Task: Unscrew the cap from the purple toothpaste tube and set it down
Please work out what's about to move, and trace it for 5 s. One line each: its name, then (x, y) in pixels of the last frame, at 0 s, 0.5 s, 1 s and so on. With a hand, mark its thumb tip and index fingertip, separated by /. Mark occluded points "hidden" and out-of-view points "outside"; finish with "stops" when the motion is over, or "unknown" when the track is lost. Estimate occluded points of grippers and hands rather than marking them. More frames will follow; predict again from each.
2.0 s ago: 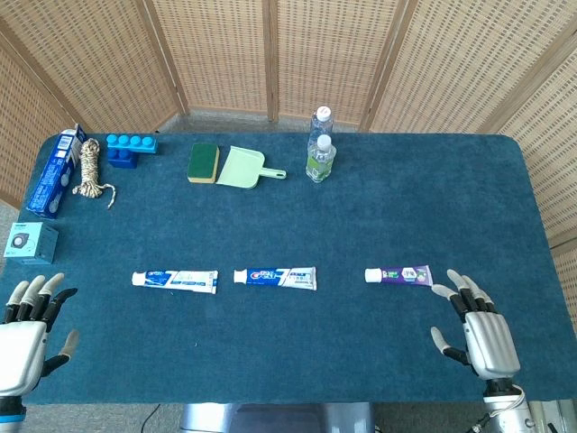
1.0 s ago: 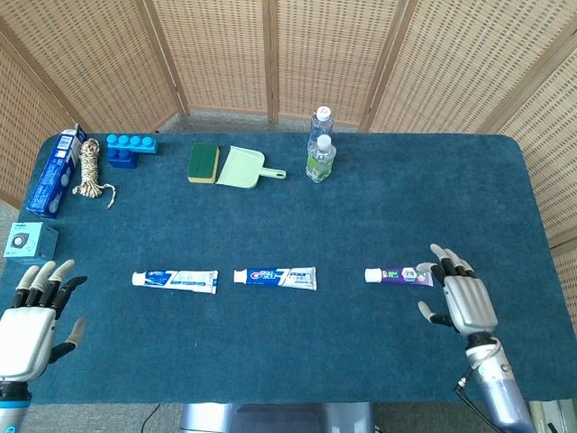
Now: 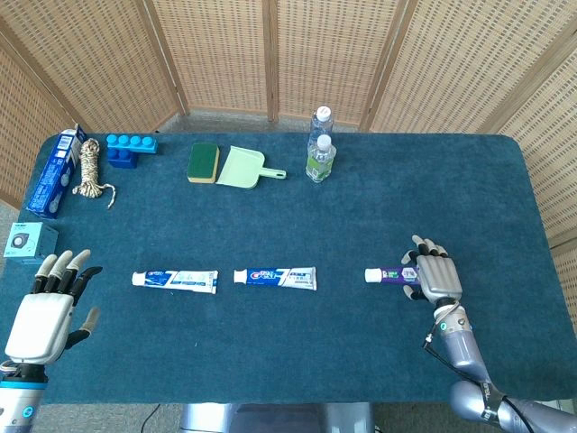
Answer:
purple toothpaste tube: (399, 275) (399, 276) (394, 275) (387, 272) (387, 270) (384, 288) (360, 306) (336, 318) (314, 325) (309, 324) (312, 321)
left hand: (96, 309)/(101, 269) (90, 310)/(94, 270) (81, 313)/(84, 273) (72, 316)/(72, 274) (93, 313)/(98, 272) (144, 297)/(156, 259) (203, 296)/(223, 262) (248, 302)/(272, 272) (269, 313)/(296, 284) (274, 315)/(298, 287) (276, 313)/(298, 288)
right hand: (406, 287)/(403, 262) (405, 287)/(403, 265) (398, 283)/(397, 265) (389, 279)/(391, 263) (387, 278)/(392, 261) (385, 297)/(390, 276) (362, 314)/(367, 292) (338, 327)/(342, 305) (318, 334)/(320, 311) stops

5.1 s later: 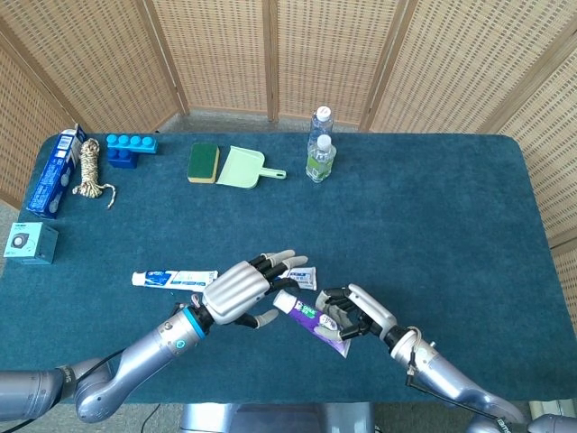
purple toothpaste tube: (313, 320) (318, 323) (320, 325) (321, 325) (323, 325) (327, 321) (330, 316) (332, 310) (334, 303) (332, 307) (325, 304)
left hand: (276, 312)/(298, 288) (279, 310)/(300, 287) (279, 311)/(301, 288) (280, 313)/(300, 292) (279, 314)/(297, 296) (278, 313)/(294, 296) (275, 312)/(291, 296) (273, 312)/(289, 296) (271, 312)/(286, 297) (270, 306)/(285, 289) (271, 303)/(293, 279)
right hand: (316, 329)/(318, 308) (321, 331)/(323, 309) (323, 333)/(325, 311) (325, 333)/(327, 312) (327, 332)/(329, 310) (332, 326)/(334, 307) (334, 319)/(336, 302) (337, 312)/(338, 296) (339, 305)/(340, 291) (336, 310)/(338, 295) (330, 307)/(332, 292)

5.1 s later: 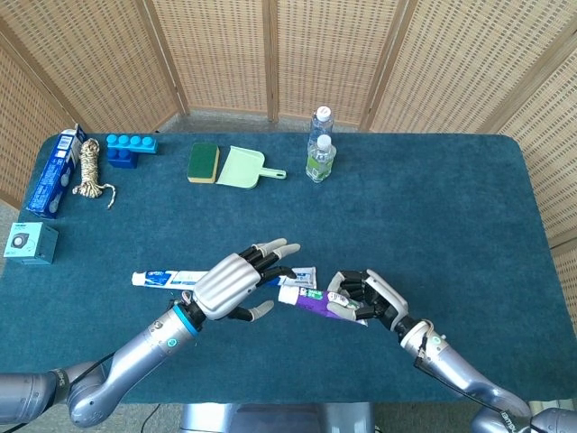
purple toothpaste tube: (324, 303) (320, 304) (316, 306) (315, 306) (319, 304) (323, 298) (329, 290) (331, 284) (335, 285) (349, 281) (359, 274)
left hand: (271, 303)/(295, 277) (274, 303)/(299, 274) (275, 303)/(298, 275) (274, 302)/(293, 280) (275, 300)/(288, 281) (271, 297)/(283, 281) (269, 296)/(279, 282) (267, 298)/(279, 281) (244, 287)/(259, 262) (187, 272)/(200, 236) (133, 271)/(138, 232)
right hand: (329, 306)/(331, 290) (325, 307)/(327, 292) (321, 310)/(323, 294) (321, 310)/(323, 295) (325, 306)/(326, 292) (330, 299)/(331, 286) (335, 289)/(336, 277) (336, 284)/(338, 272) (338, 286)/(341, 273) (351, 282)/(355, 270) (362, 274)/(367, 261)

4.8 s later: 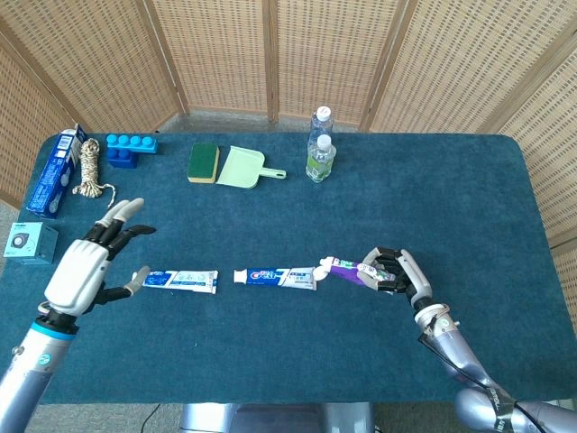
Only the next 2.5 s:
left hand: (147, 269)/(154, 230) (112, 275)/(115, 236) (96, 281)/(96, 242) (74, 305)/(74, 264) (60, 330)/(59, 287) (56, 336)/(51, 293)
right hand: (359, 274)/(364, 263) (368, 273)/(372, 257) (377, 268)/(382, 245) (401, 284)/(406, 258) (433, 308)/(435, 281) (439, 318)/(442, 290)

